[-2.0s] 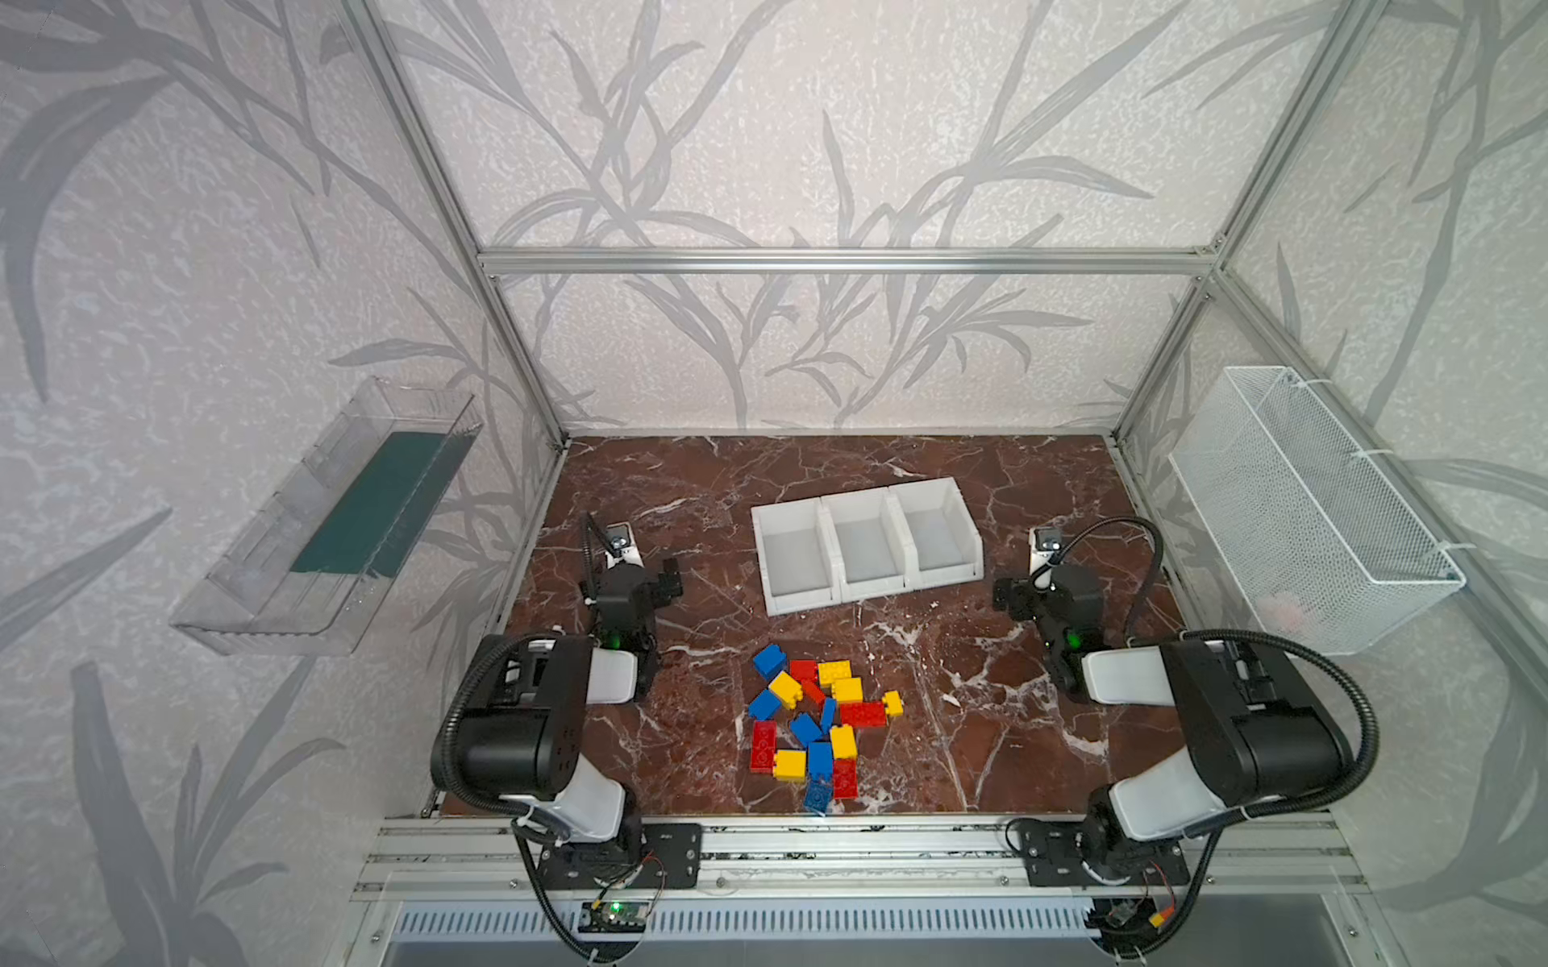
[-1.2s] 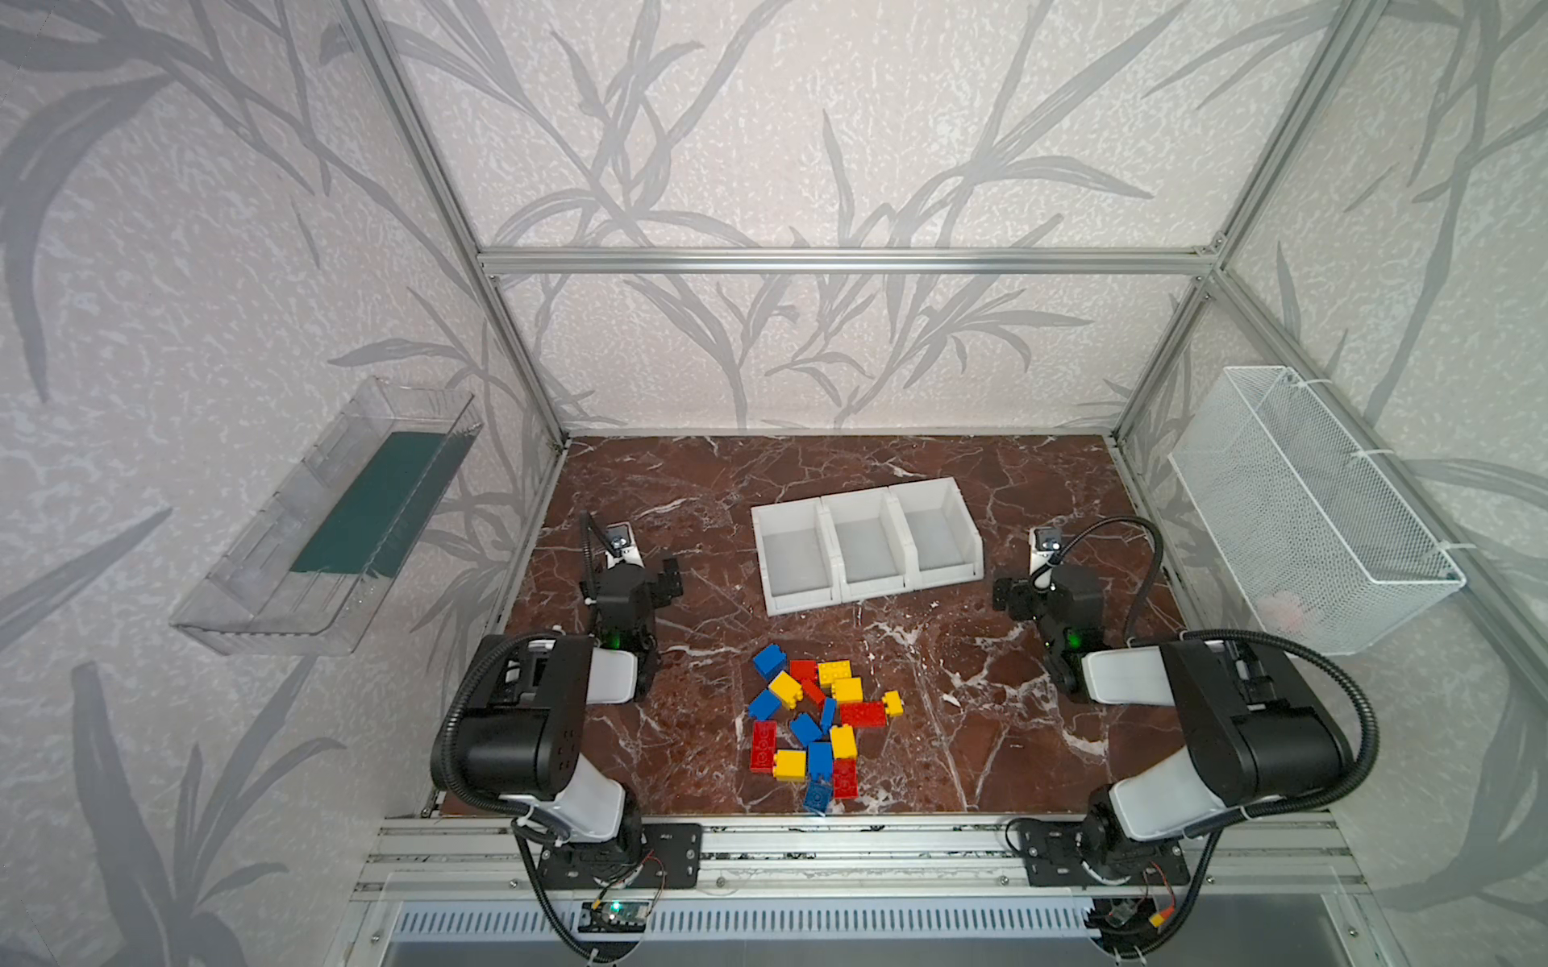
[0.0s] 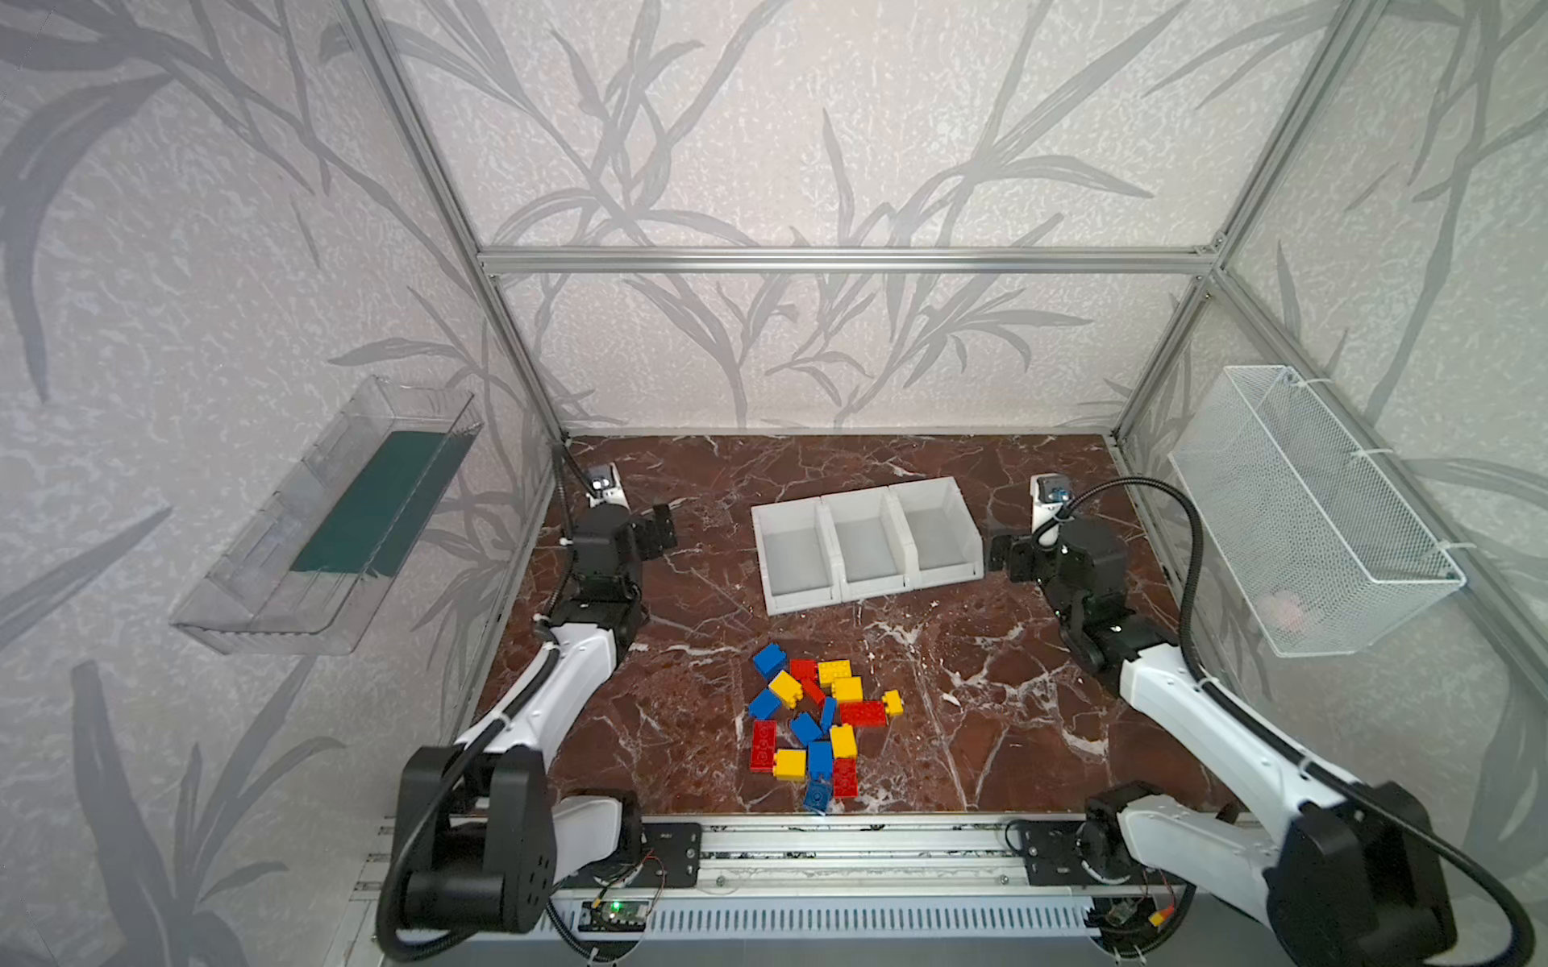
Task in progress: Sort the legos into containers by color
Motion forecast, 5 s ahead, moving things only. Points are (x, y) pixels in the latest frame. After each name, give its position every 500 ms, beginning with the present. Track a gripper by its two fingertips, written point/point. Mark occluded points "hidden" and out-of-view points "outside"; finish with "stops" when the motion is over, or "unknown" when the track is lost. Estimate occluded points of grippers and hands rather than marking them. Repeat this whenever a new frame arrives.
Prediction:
yellow lego brick: (847, 691) (847, 691) hidden hidden hidden hidden hidden (936, 539) hidden (931, 522) (931, 522)
robot's left gripper: (594, 511)/(657, 500) (679, 583)/(735, 579) (695, 610)/(748, 602) (700, 612)/(753, 604) (703, 613)/(756, 606) (703, 618)/(756, 610) (705, 619)/(758, 611) (712, 622)/(765, 615) (727, 642)/(779, 641) (747, 667)/(794, 676) (747, 712)/(785, 716)
robot's right gripper: (988, 520)/(1051, 512) (885, 637)/(941, 614) (832, 691)/(879, 674) (832, 692)/(867, 682) (839, 689)/(863, 683) (853, 675)/(874, 670) (907, 577)/(928, 576) (925, 521)/(949, 522) (919, 526)/(962, 527) (929, 596)/(974, 591) (927, 640)/(971, 631)

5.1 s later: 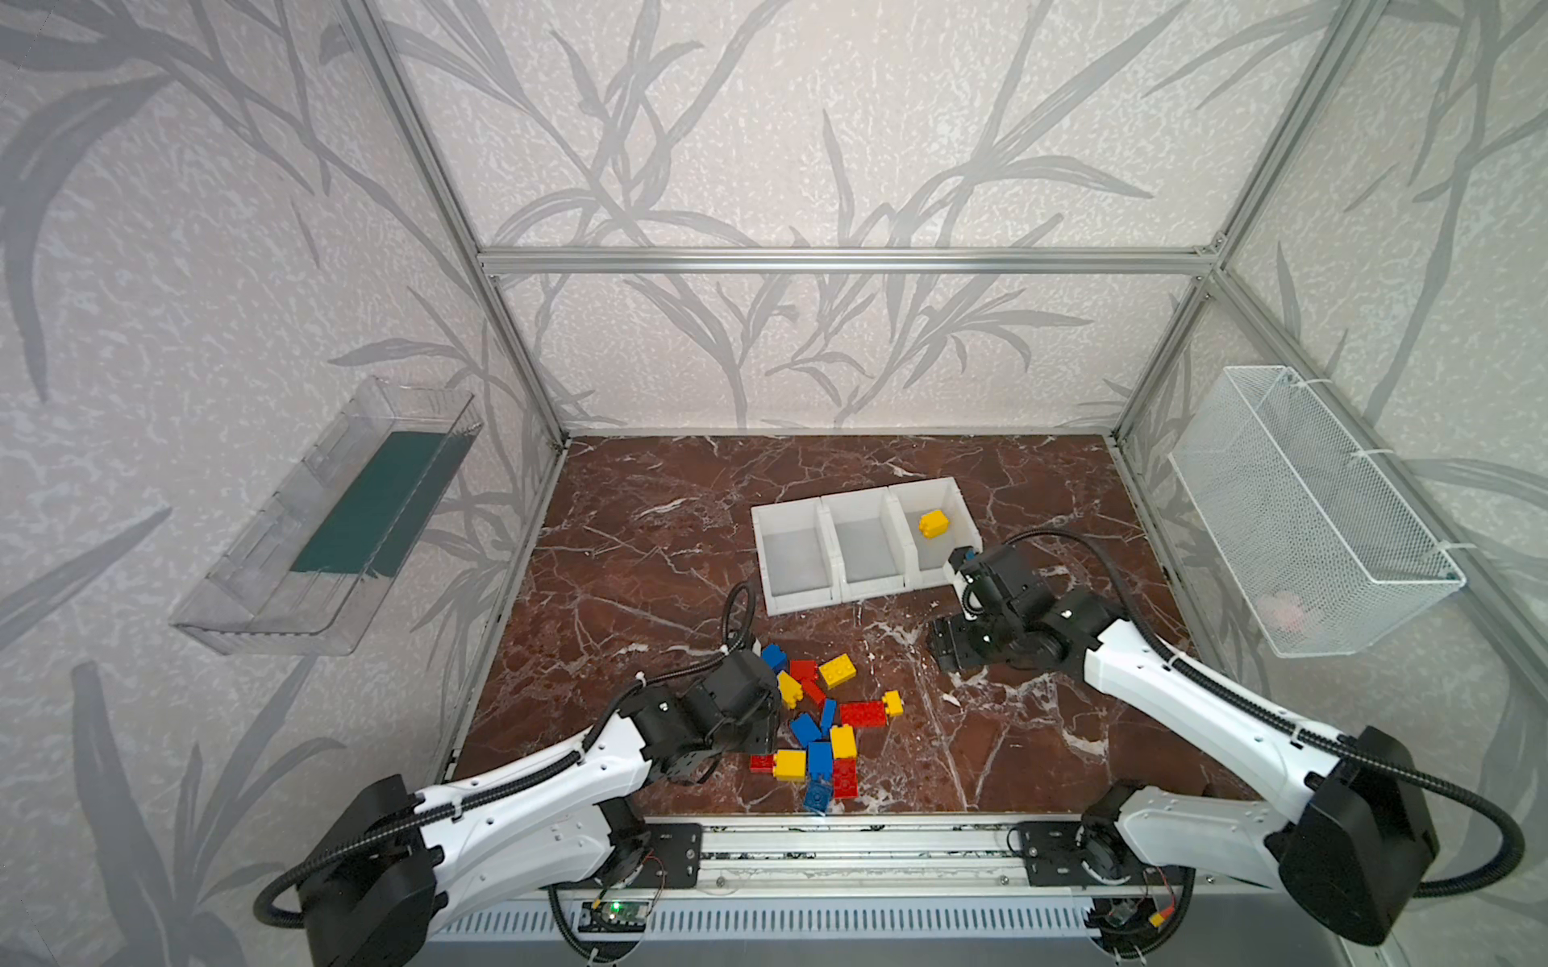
long red lego brick: (762, 747) (766, 739) (773, 726) hidden (843, 565) (842, 542) (801, 556) (803, 573) stops
robot's left gripper: (744, 719)/(780, 722) (755, 732)/(778, 733) (776, 708)/(794, 711) (817, 584)/(834, 587) (861, 535)/(877, 538) (841, 515)/(856, 517) (794, 523)/(822, 524) (769, 526)/(804, 526) (686, 578)/(728, 572) (659, 633)/(700, 620) (663, 654)/(700, 638)
robot's right gripper: (928, 645)/(972, 636) (928, 646)/(973, 637) (936, 641)/(982, 632) (947, 633)/(993, 626) (949, 636)/(996, 630) (949, 636)/(996, 630) (948, 636)/(995, 630) (942, 643)/(989, 636) (848, 677)/(890, 655) (759, 683)/(797, 656) (750, 671)/(779, 649)

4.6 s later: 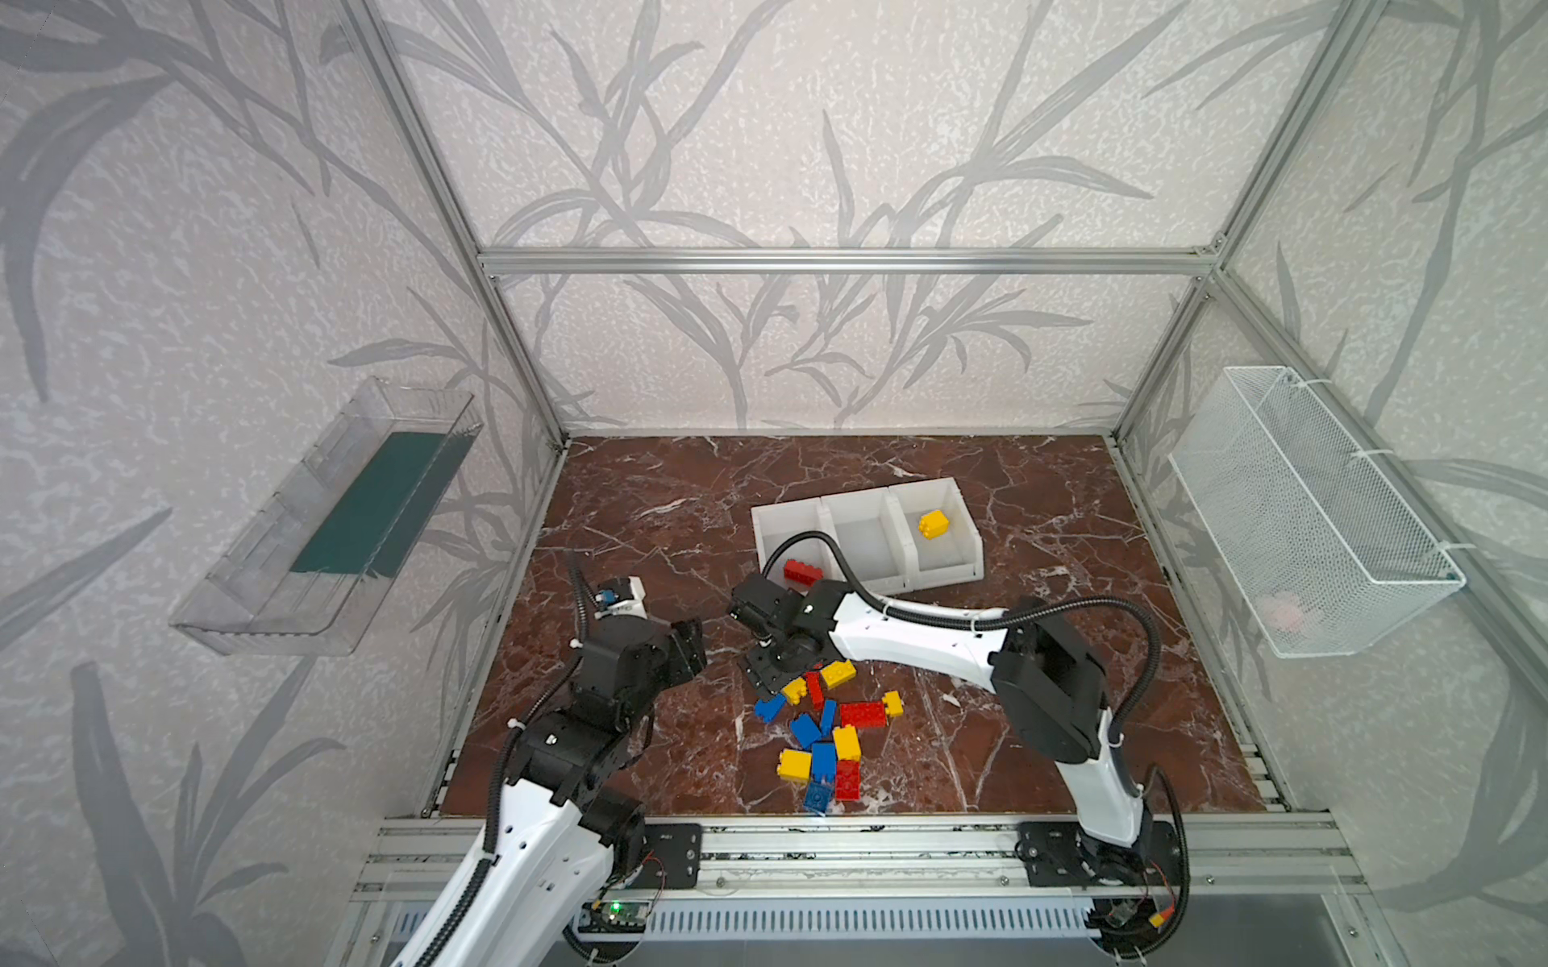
robot's left gripper: (660, 638)/(700, 624) (663, 654)/(700, 638) (664, 657)/(702, 640) (671, 663)/(707, 646) (677, 665)/(712, 649) (691, 673)/(728, 662) (714, 655)/(753, 655) (712, 586)/(756, 595) (738, 642)/(778, 652) (770, 674)/(809, 685) (778, 674)/(812, 688)
robot's right gripper: (753, 681)/(790, 654) (754, 670)/(780, 650) (770, 663)/(790, 647) (847, 534)/(870, 526) (845, 551)/(876, 540) (872, 567)/(909, 554) (918, 611)/(959, 596) (928, 612)/(970, 597) (919, 634)/(961, 618) stops

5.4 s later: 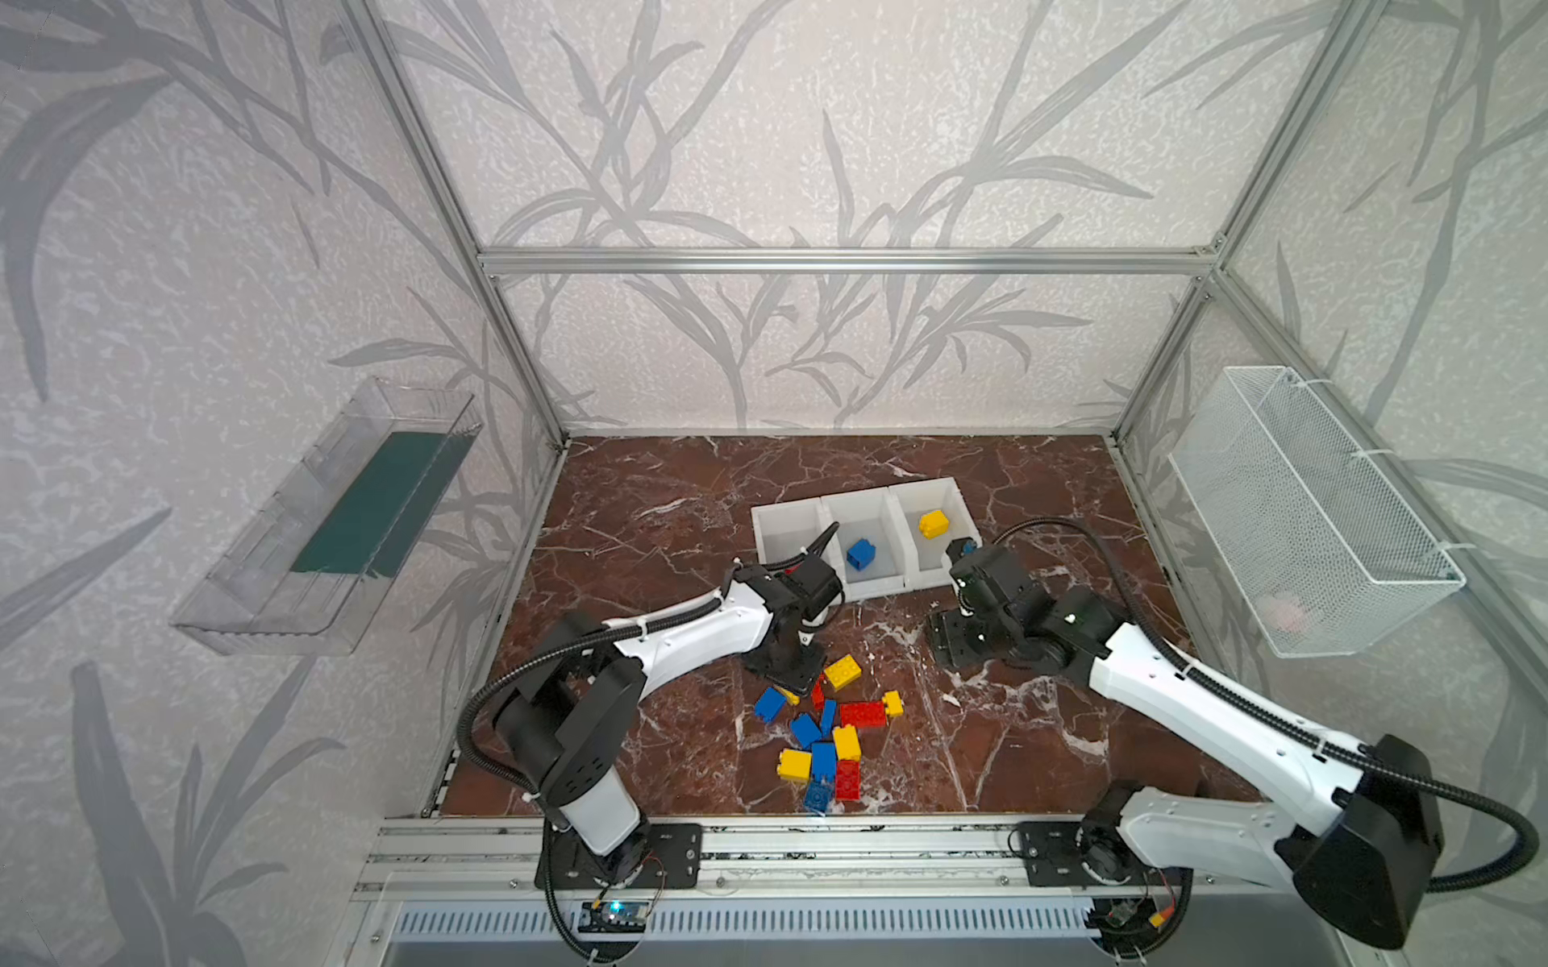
yellow lego brick: (789, 684) hidden hidden hidden hidden (951, 554) stops
robot's left gripper: (779, 676)/(810, 690) (776, 681)/(807, 697) (781, 685)/(803, 697) (845, 594)/(867, 604) (929, 526)/(950, 534) (934, 529)/(959, 538) (933, 512)/(963, 522) (860, 549)/(892, 561) (763, 607)/(798, 612) (732, 622)/(769, 624) (728, 624)/(766, 625)
robot's right gripper: (925, 636)/(970, 626) (924, 635)/(969, 626) (926, 637)/(970, 627) (981, 607)/(1029, 608) (995, 614)/(1043, 617) (1001, 623)/(1051, 626) (1003, 631)/(1054, 634) (992, 640)/(1041, 641) (914, 668)/(960, 656) (834, 687)/(875, 668) (817, 700)/(856, 679)

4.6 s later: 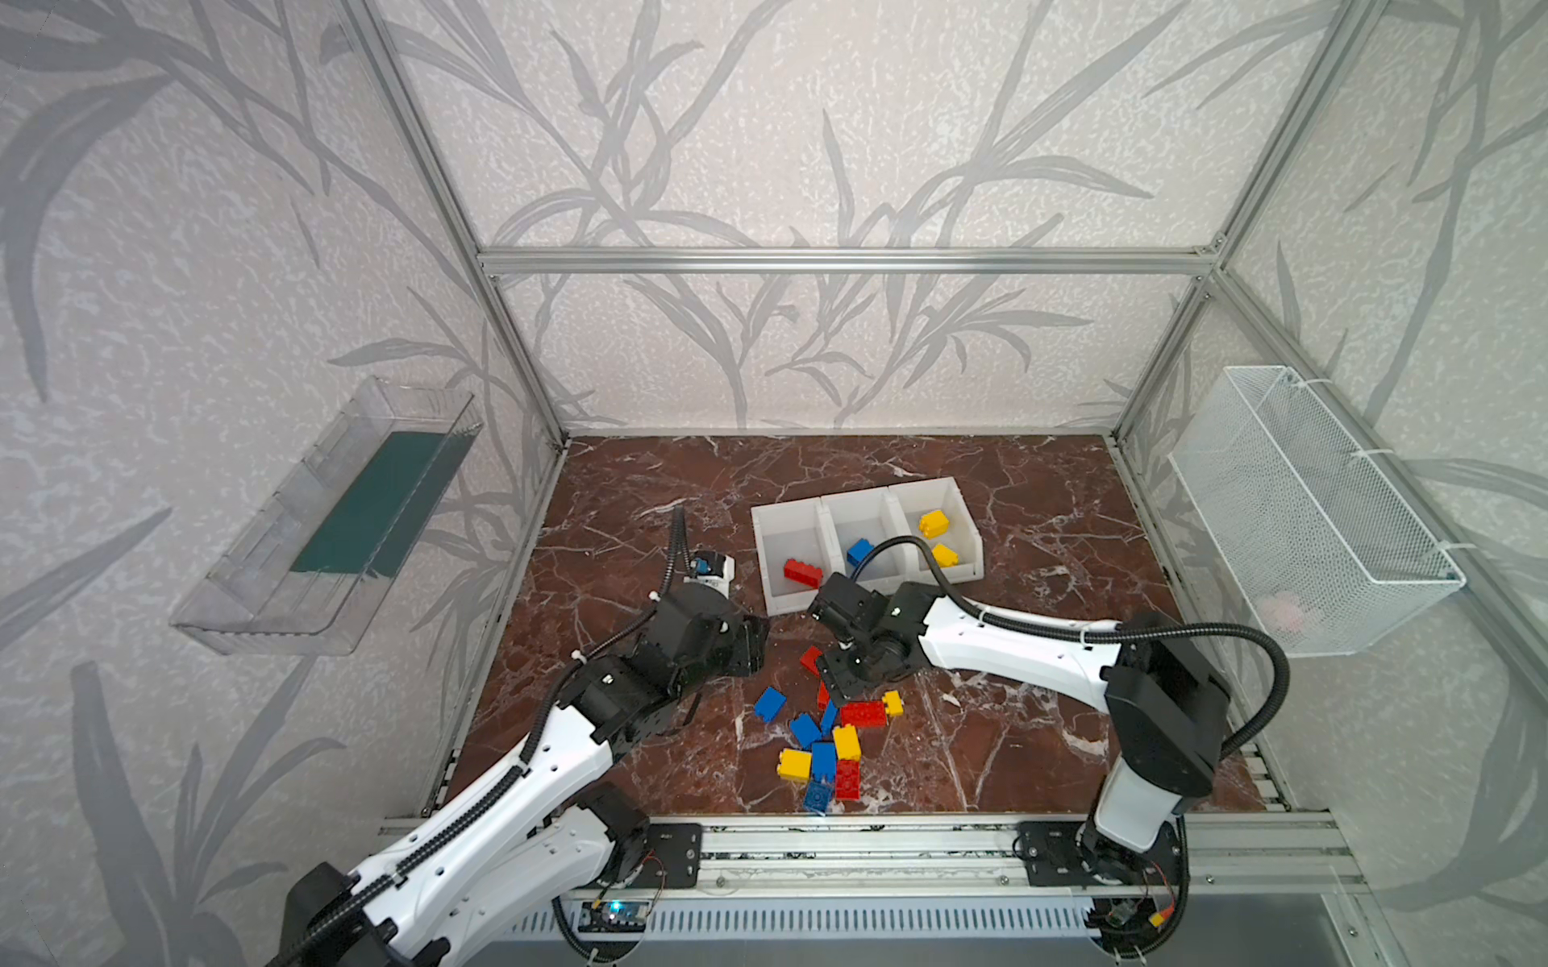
narrow blue lego brick: (827, 716) hidden hidden hidden hidden hidden hidden hidden hidden hidden (880, 568)
robot's left gripper: (731, 623)/(768, 625) (727, 625)/(764, 626) (722, 627)/(760, 628) (721, 630)/(759, 630) (719, 632)/(757, 632) (717, 634)/(755, 635) (713, 637)/(751, 637) (712, 638)/(750, 638) (714, 644)/(752, 643) (712, 650)/(750, 648) (712, 659)/(750, 658)
robot's right gripper: (827, 687)/(868, 668) (817, 704)/(851, 686) (815, 712)/(846, 697) (817, 722)/(840, 710) (811, 716)/(826, 709) (808, 722)/(824, 713) (811, 718)/(819, 714) (823, 634)/(830, 630) (855, 528)/(862, 525) (851, 537)/(877, 528) (882, 542)/(912, 533)

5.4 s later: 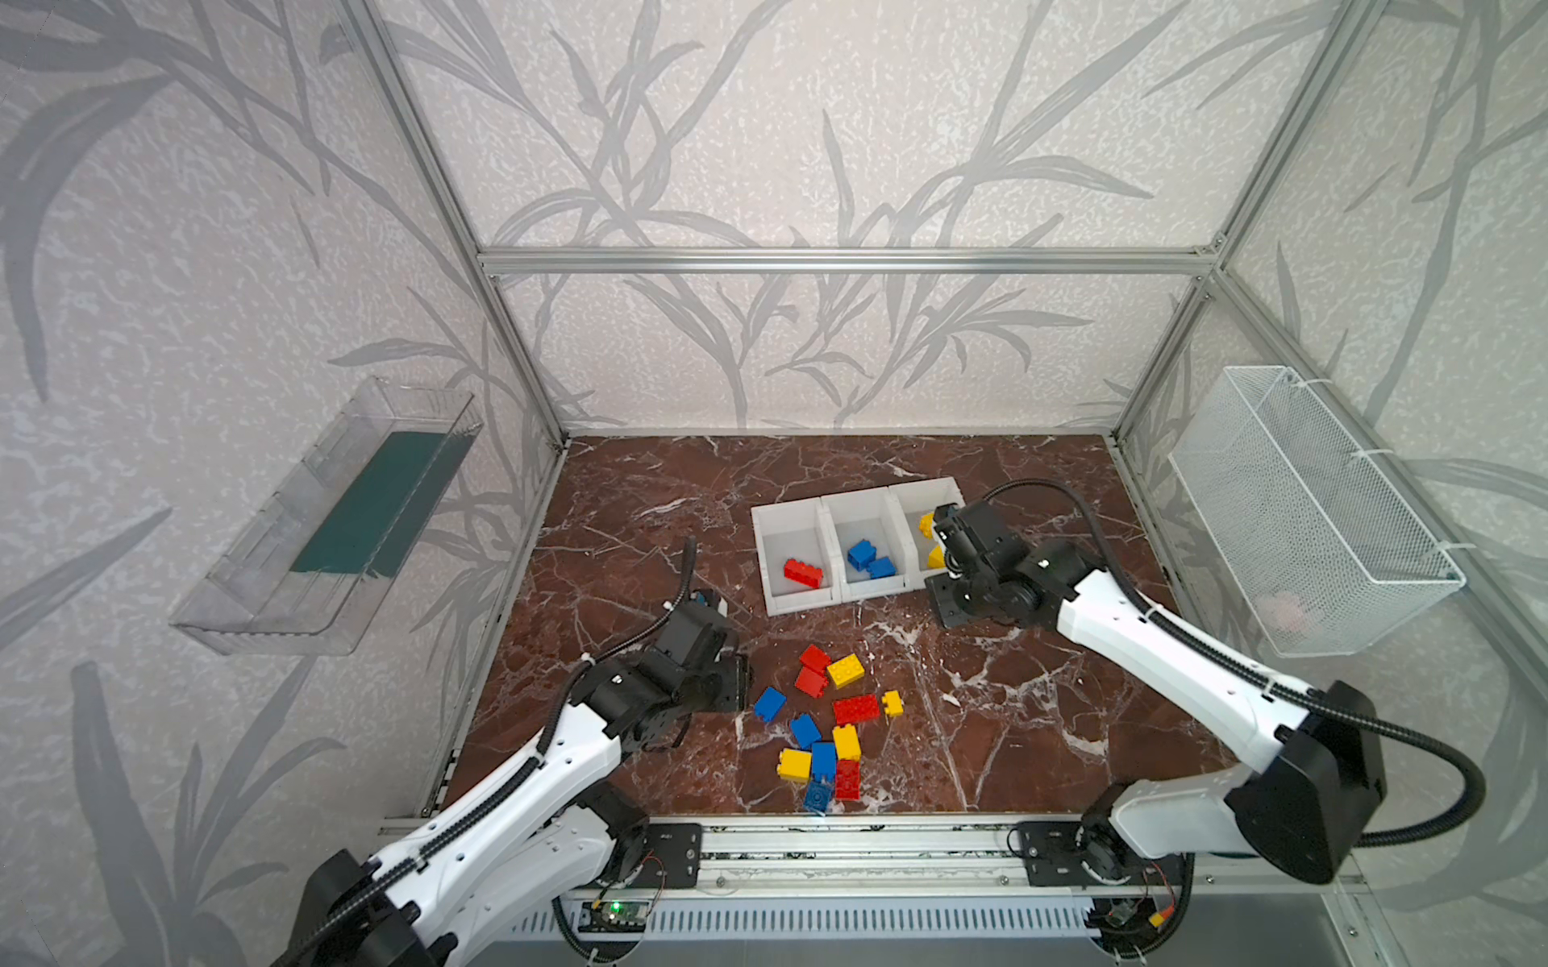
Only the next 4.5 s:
blue lego brick: (769, 703) (769, 703) (769, 703) (769, 703) hidden hidden (878, 563) stops
robot's left gripper: (716, 679)/(755, 679) (738, 697)/(777, 706) (754, 703)/(789, 714) (766, 702)/(785, 707) (793, 674)/(810, 677) (889, 543)/(905, 546) (865, 534)/(890, 537) (857, 538)/(884, 542) (786, 571)/(817, 572) (758, 597)/(789, 596)
robot's right gripper: (931, 602)/(964, 593) (955, 625)/(990, 619) (971, 638)/(1007, 634) (976, 649)/(1012, 644) (982, 657)/(1019, 653) (990, 675)/(1026, 673) (989, 678)/(1026, 676) (989, 683)/(1026, 682) (944, 673)/(978, 668) (865, 679)/(901, 665)

